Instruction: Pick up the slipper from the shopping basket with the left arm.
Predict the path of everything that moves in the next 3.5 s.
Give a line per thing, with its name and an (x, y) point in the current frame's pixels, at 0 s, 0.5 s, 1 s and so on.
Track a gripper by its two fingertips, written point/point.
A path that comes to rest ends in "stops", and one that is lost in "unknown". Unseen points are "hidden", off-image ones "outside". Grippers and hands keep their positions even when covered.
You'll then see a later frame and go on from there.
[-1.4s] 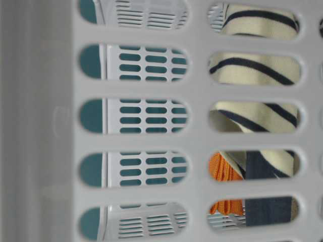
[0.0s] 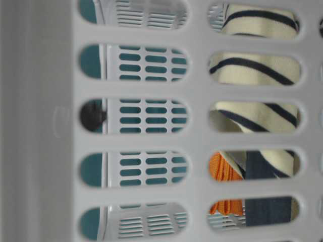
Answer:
cream slipper with navy stripes: (258, 115) (260, 116) (250, 115) (194, 108) (102, 119) (48, 126) stops
black robot gripper: (105, 91)/(106, 116) (192, 86)/(187, 109) (249, 81)/(239, 104) (183, 77)/(173, 103) outside outside outside outside

